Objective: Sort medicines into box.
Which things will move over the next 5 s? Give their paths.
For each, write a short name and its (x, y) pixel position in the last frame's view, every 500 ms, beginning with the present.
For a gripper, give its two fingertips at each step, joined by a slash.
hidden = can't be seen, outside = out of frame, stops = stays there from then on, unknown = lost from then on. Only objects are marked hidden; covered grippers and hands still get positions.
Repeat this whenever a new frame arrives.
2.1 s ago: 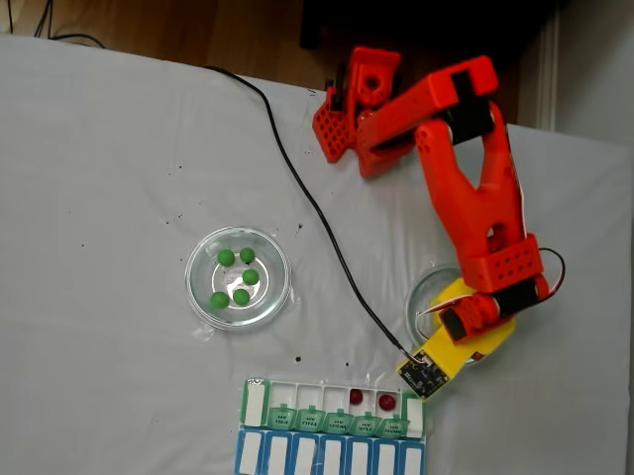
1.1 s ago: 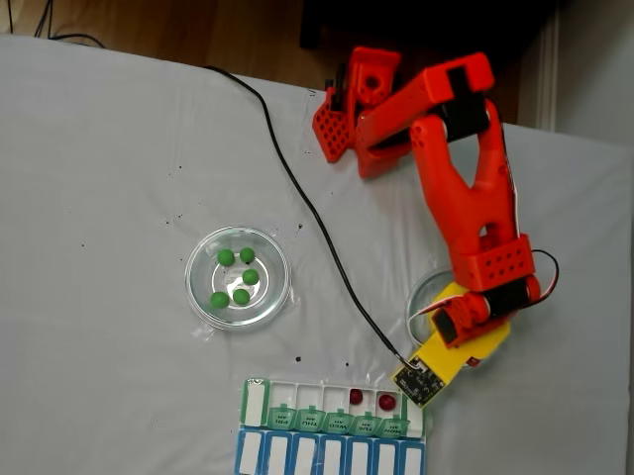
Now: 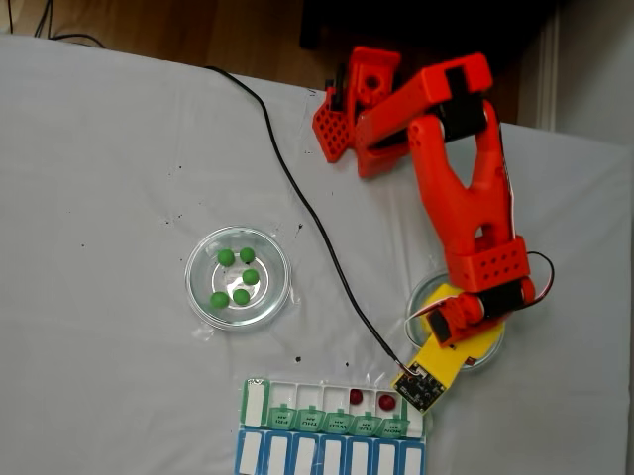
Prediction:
gripper: (455, 353)/(445, 337) (454, 353)/(445, 338) (451, 351)/(443, 339) (450, 351)/(443, 340) (449, 352)/(442, 341) (447, 346)/(441, 336) (422, 361)/(418, 351) (373, 386)/(372, 375) (333, 398)/(333, 387) (328, 400)/(327, 389) (328, 406)/(327, 395)

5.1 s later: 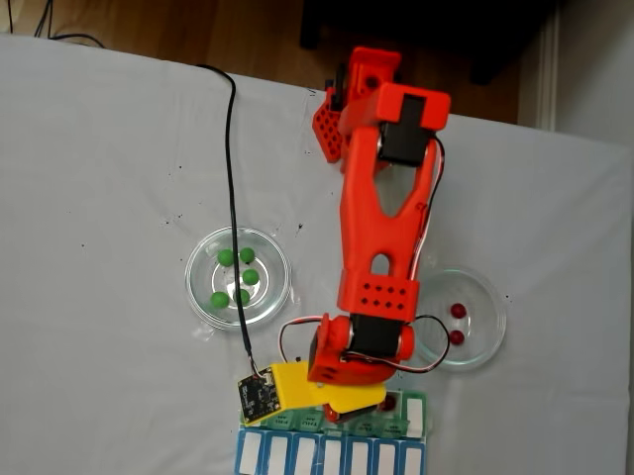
gripper: (328, 407)/(327, 396) (338, 418)/(334, 398) (337, 405)/(335, 394) (386, 370)/(383, 360) (445, 335)/(441, 326) (457, 335)/(450, 324) (466, 335)/(457, 323) (461, 338)/(452, 325) stops

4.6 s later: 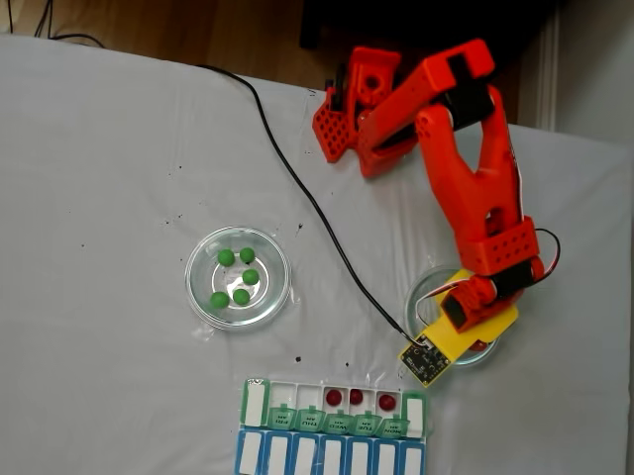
gripper: (462, 340)/(453, 328) (462, 342)/(453, 331) (461, 342)/(453, 332) (461, 342)/(453, 332) (459, 343)/(451, 332) (443, 349)/(437, 338) (392, 373)/(389, 362) (328, 390)/(330, 379) (297, 404)/(299, 392) (299, 409)/(300, 396) (307, 407)/(308, 395)

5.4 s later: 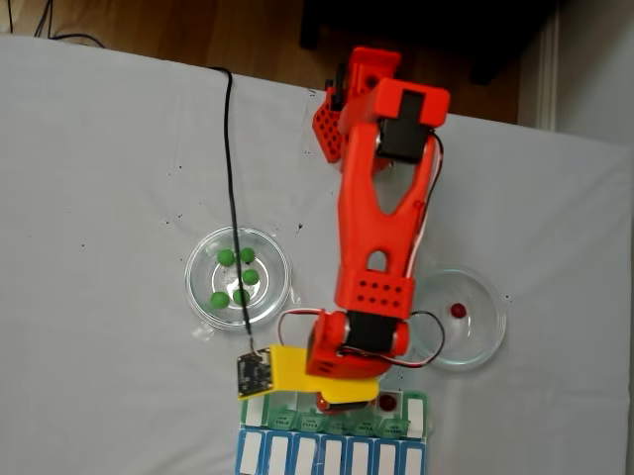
gripper: (320, 403)/(320, 392) (317, 404)/(317, 393) (313, 405)/(313, 393) (312, 410)/(311, 396) (314, 421)/(310, 398) (316, 434)/(308, 397) (324, 395)/(323, 384) (382, 359)/(380, 350) (439, 328)/(435, 318) (460, 316)/(453, 306) (461, 317)/(453, 305)

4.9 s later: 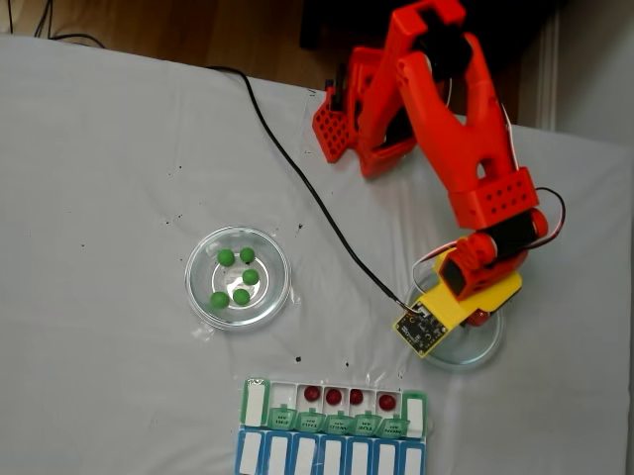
gripper: (461, 317)/(453, 306) (463, 319)/(453, 304) (465, 320)/(453, 304) (465, 321)/(452, 303) (466, 323)/(452, 303) (469, 331)/(451, 303) (469, 332)/(451, 303) (465, 327)/(450, 303) (461, 321)/(450, 303) stops

